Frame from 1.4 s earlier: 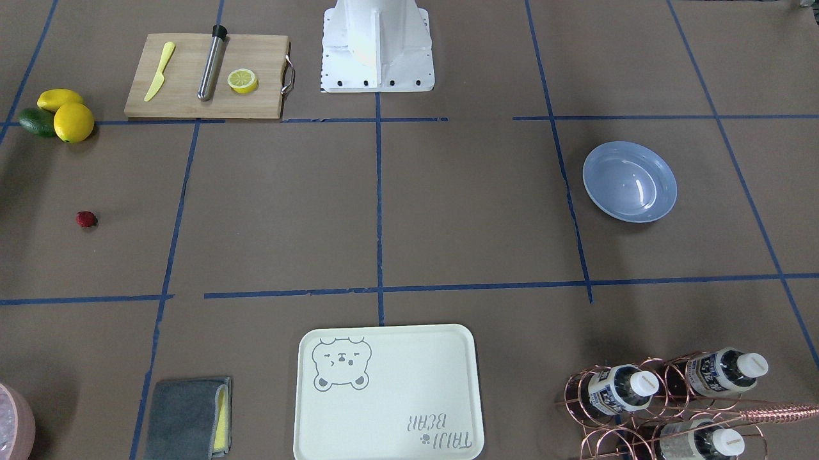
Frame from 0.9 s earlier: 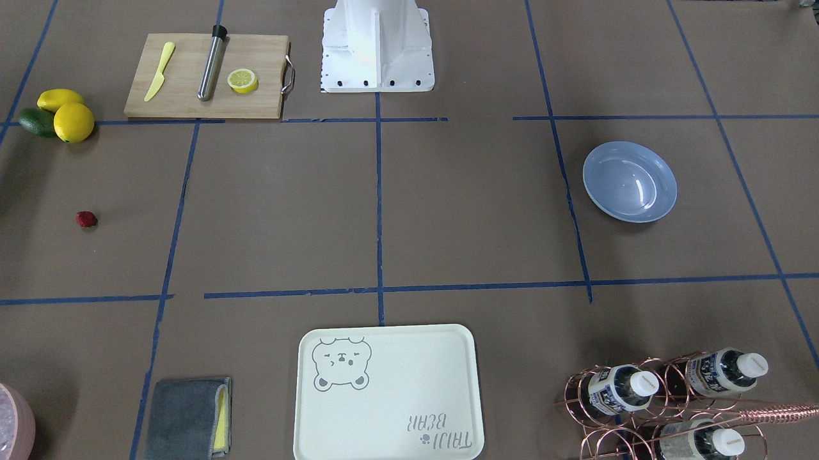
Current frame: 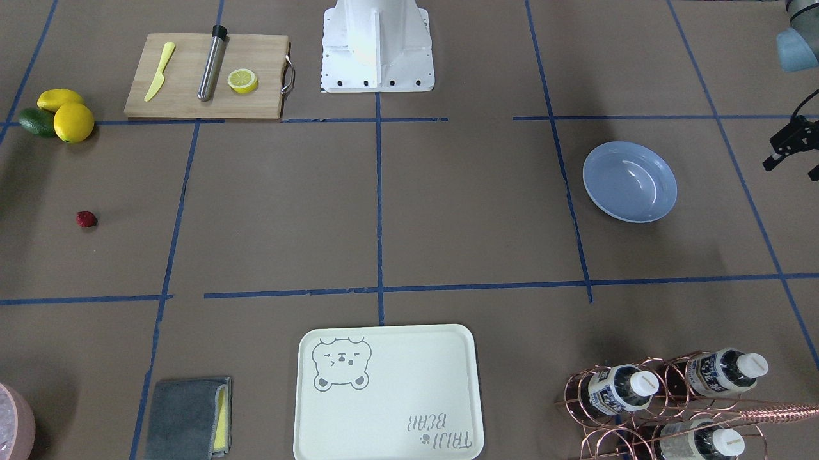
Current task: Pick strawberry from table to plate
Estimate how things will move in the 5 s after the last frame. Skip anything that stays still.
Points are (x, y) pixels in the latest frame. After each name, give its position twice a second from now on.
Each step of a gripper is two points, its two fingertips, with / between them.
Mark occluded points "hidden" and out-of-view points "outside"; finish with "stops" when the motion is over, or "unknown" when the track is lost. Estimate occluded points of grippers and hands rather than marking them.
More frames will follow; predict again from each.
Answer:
blue plate: (630, 181) (630, 181) (630, 181) (630, 181) (630, 181) (630, 181) (626, 176) (621, 169) (611, 176) (596, 193) (498, 202)
robot's left gripper: (810, 178)/(767, 169) (766, 177)/(727, 166) (718, 184)/(683, 177) (691, 186)/(659, 182) (682, 187)/(658, 185) (677, 188)/(662, 187) (672, 188)/(663, 187) (664, 181)/(661, 180) (670, 161)/(668, 160) (650, 188)/(648, 188) (549, 202)/(547, 202)

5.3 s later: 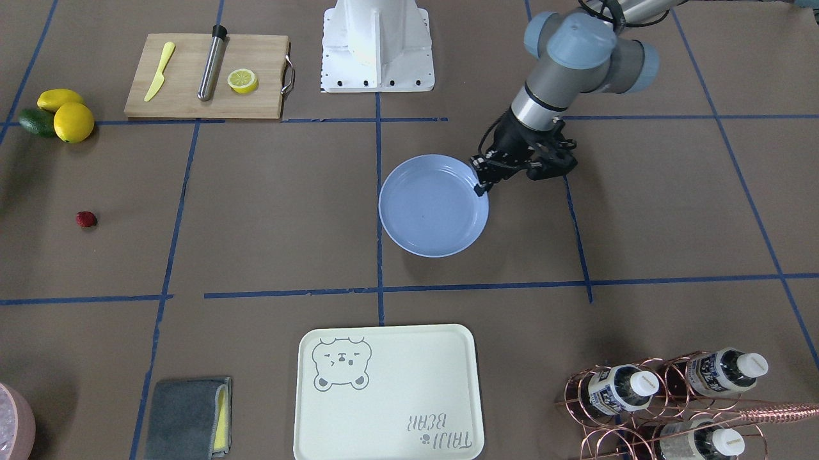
blue plate: (434, 206) (409, 200) (384, 194) stops
robot's left gripper: (481, 192)/(479, 193) (435, 180)/(433, 181) (430, 174)/(421, 176) (456, 165)/(419, 170) (484, 168)/(444, 174) (500, 174)/(458, 180) stops
robot's right gripper: outside outside outside outside (31, 218)/outside (85, 212)/(37, 216) (103, 215)/(56, 218) (106, 221)/(63, 224) (103, 223)/(69, 225) (101, 222)/(72, 225) (99, 223)/(82, 224)

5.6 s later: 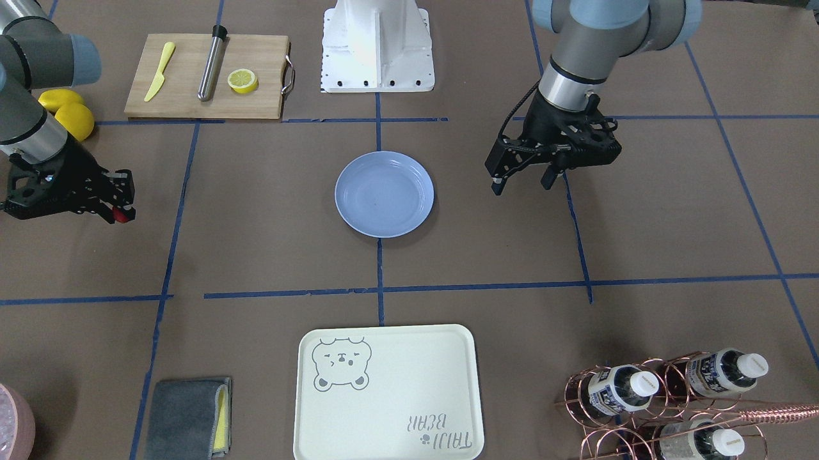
red strawberry: (120, 215) (211, 205) (302, 196) (349, 196) (379, 200) (388, 201) stops
robot's left gripper: (543, 187)/(498, 191) (624, 199)/(574, 202) (739, 208)/(680, 206) (799, 214)/(735, 210) (818, 217)/(753, 212) outside/(760, 214) outside/(764, 215) outside/(800, 207) outside outside outside
robot's right gripper: (134, 217)/(117, 221) (218, 212)/(201, 216) (316, 196)/(299, 199) (378, 203)/(363, 205) (394, 203)/(379, 205) (399, 203)/(377, 206) (399, 198)/(354, 201) (298, 198)/(243, 202) (102, 204)/(38, 214) outside outside

